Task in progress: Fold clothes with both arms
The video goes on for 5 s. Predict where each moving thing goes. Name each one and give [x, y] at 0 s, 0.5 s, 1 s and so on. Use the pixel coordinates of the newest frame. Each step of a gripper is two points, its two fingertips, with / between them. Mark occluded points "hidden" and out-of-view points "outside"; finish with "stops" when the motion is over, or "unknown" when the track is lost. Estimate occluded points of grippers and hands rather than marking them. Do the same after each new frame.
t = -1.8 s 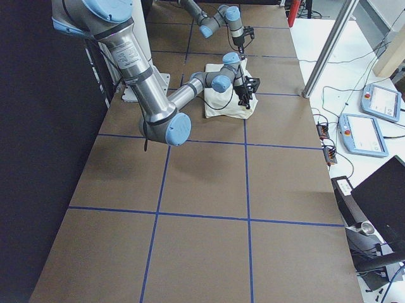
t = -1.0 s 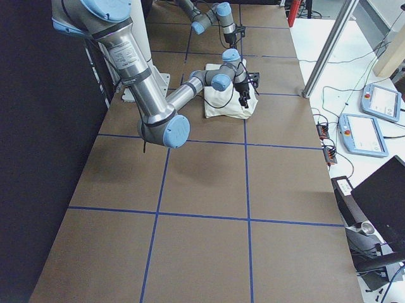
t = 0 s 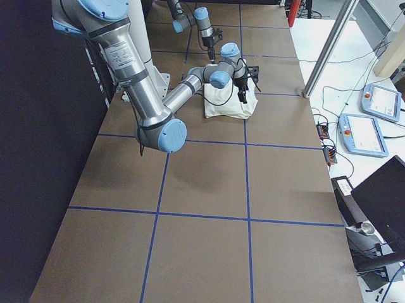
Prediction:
cream garment: [230, 91] [230, 91] [230, 91] [237, 86] [246, 80] [253, 76] [254, 75] [255, 75] [255, 75] [254, 77] [253, 79]
robot's left gripper: [213, 62]/[212, 66] [208, 65]/[208, 69] [207, 67]/[207, 68] [217, 62]/[217, 62] [247, 53]/[247, 53] [270, 57]/[270, 57] [274, 48]/[274, 51] [268, 40]/[266, 46] stops
robot's right gripper: [247, 91]/[246, 103] [247, 91]/[246, 104] [247, 91]/[245, 104] [247, 91]/[245, 104] [247, 91]/[245, 104] [247, 90]/[246, 102] [245, 84]/[243, 96] [245, 81]/[242, 90] [243, 85]/[241, 91] [243, 87]/[241, 93] [242, 90]/[242, 90]

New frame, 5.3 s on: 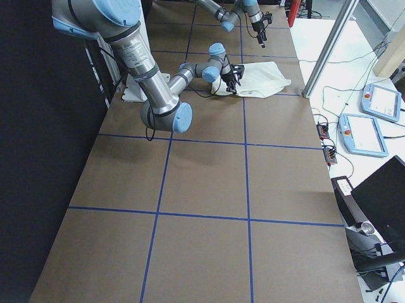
cream garment: [252, 80] [241, 89] [235, 93] [232, 94] stops
robot's left gripper: [266, 41]/[264, 48] [266, 42]/[264, 49] [266, 42]/[264, 48] [257, 36]/[255, 42] [251, 32]/[248, 38] [250, 32]/[248, 38] [250, 33]/[248, 39] [249, 34]/[247, 40] [249, 35]/[246, 41] stops
robot's right gripper: [238, 92]/[238, 92] [220, 101]/[220, 102] [210, 103]/[210, 106] [208, 94]/[208, 104] [198, 92]/[201, 100] [194, 95]/[197, 100] [194, 97]/[196, 100] [196, 98]/[196, 98] [200, 103]/[200, 103] [195, 110]/[195, 110] [192, 107]/[192, 110]

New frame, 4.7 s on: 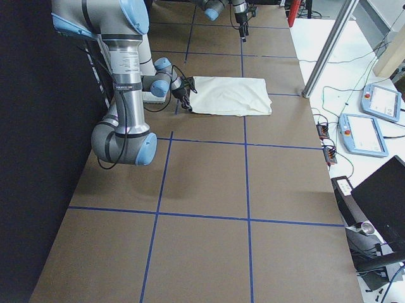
robot's left gripper: [248, 36]/[245, 42] [245, 38]/[243, 43] [224, 54]/[225, 58] [201, 70]/[203, 73] [190, 75]/[192, 78] [189, 77]/[190, 80] [191, 77]/[193, 80] [192, 78]/[193, 81] stops
robot's right gripper: [192, 110]/[192, 110] [196, 100]/[196, 107] [203, 85]/[202, 99] [206, 84]/[204, 98] [207, 84]/[205, 98] [207, 85]/[205, 99] [208, 86]/[205, 100] [208, 86]/[205, 100] [208, 86]/[205, 100] [208, 87]/[205, 101] [204, 92]/[198, 102]

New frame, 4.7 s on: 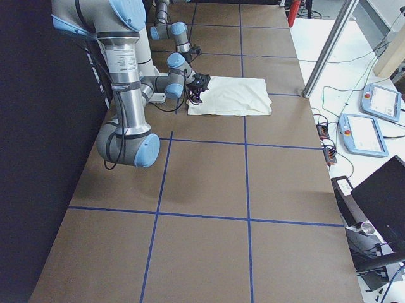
cream garment: [230, 97] [230, 97] [230, 97] [230, 97] [230, 97] [230, 97] [226, 95] [221, 94] [216, 92] [216, 93] [219, 94]
robot's left gripper: [192, 80]/[192, 81] [193, 80]/[193, 80] [193, 80]/[193, 80] [193, 80]/[193, 80] [193, 80]/[193, 80] [193, 80]/[193, 80] [193, 78]/[193, 78] [190, 58]/[190, 58] [190, 53]/[190, 53] [209, 57]/[209, 57] [224, 62]/[224, 62]
robot's right gripper: [208, 89]/[203, 102] [200, 92]/[193, 102] [194, 97]/[186, 106] [194, 100]/[186, 109] [196, 99]/[188, 107] [196, 100]/[192, 104] [195, 101]/[194, 101] [187, 81]/[186, 81] [188, 79]/[187, 79] [205, 84]/[205, 84] [220, 94]/[220, 94]

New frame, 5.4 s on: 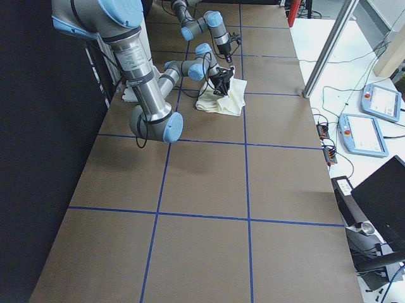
robot's left gripper: [232, 69]/[233, 69] [235, 75]/[235, 75] [235, 73]/[235, 76] [233, 59]/[232, 65] [233, 57]/[232, 64] [233, 57]/[232, 64] [233, 58]/[231, 64] [233, 58]/[230, 63] [231, 64]/[221, 66] [227, 68]/[216, 69] [225, 72]/[213, 72]
robot's right gripper: [227, 98]/[227, 99] [229, 101]/[229, 101] [234, 98]/[230, 104] [227, 85]/[223, 95] [218, 89]/[217, 98] [225, 97]/[224, 105] [242, 105]/[240, 114] [250, 99]/[248, 109] stops

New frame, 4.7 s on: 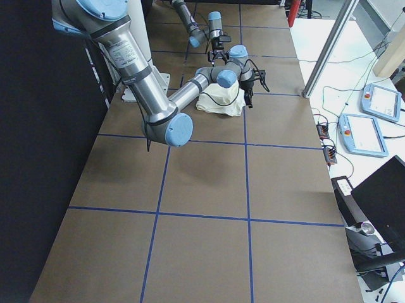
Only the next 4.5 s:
robot's left gripper: [226, 69]/[214, 70] [225, 73]/[213, 73] [225, 76]/[213, 76] [224, 76]/[212, 76] [219, 77]/[207, 76] [212, 78]/[201, 77] [210, 75]/[198, 73] [208, 67]/[198, 63] [213, 69]/[208, 64] [211, 77]/[208, 73]

